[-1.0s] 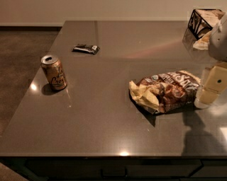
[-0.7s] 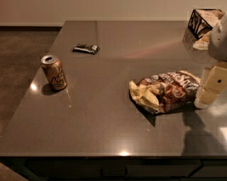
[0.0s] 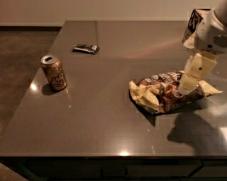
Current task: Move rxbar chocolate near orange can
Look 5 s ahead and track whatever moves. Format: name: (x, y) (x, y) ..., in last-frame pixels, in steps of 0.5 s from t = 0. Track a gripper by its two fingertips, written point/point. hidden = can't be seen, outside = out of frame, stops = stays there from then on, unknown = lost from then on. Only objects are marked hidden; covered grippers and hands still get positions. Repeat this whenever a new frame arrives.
robot gripper: (182, 92)/(182, 83) (158, 78)/(160, 70) (134, 69)/(139, 62) (115, 65)/(120, 57) (106, 62)/(112, 54) (100, 60)/(106, 52) (94, 58)/(100, 50) (88, 57)/(95, 49) (84, 58)/(91, 49) (82, 57)/(89, 49) (81, 55)/(87, 48)

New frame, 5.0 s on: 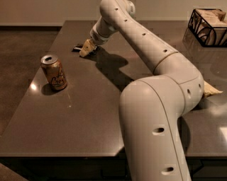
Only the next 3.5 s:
black chocolate rxbar: (85, 49) (85, 48) (87, 46) (88, 52) (86, 60) (82, 68) (79, 74) (80, 76)
robot gripper: (81, 55)/(87, 48) (83, 53)/(86, 47) (88, 50)/(90, 45) (88, 53)/(88, 49) (86, 60)/(86, 55) (83, 67)/(83, 63) (79, 72)/(80, 68) (78, 73)/(83, 67)

